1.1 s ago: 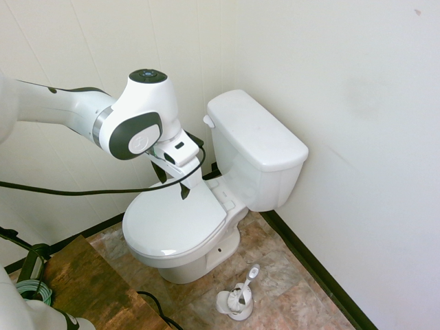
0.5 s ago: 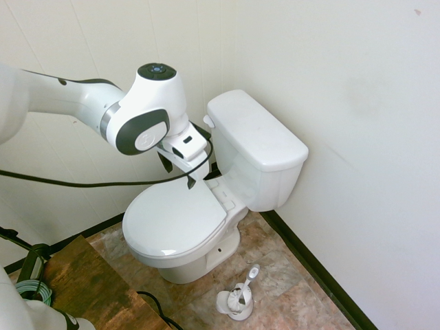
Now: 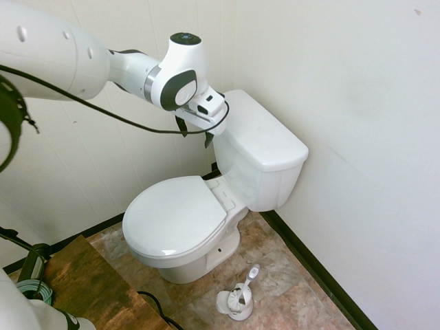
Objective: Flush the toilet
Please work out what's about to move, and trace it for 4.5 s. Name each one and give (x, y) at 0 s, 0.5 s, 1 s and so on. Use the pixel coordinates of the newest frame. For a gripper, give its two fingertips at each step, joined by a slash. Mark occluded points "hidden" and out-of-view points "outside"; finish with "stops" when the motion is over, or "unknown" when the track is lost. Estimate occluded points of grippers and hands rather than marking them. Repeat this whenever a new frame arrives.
robot gripper: (184, 137)/(206, 148) (187, 129)/(206, 138) (190, 122)/(206, 129) (193, 117)/(206, 121) (199, 118)/(205, 120) (204, 120)/(205, 120) (205, 122)/(206, 122) (203, 123)/(205, 124) (203, 119)/(204, 119) (202, 117)/(203, 117)

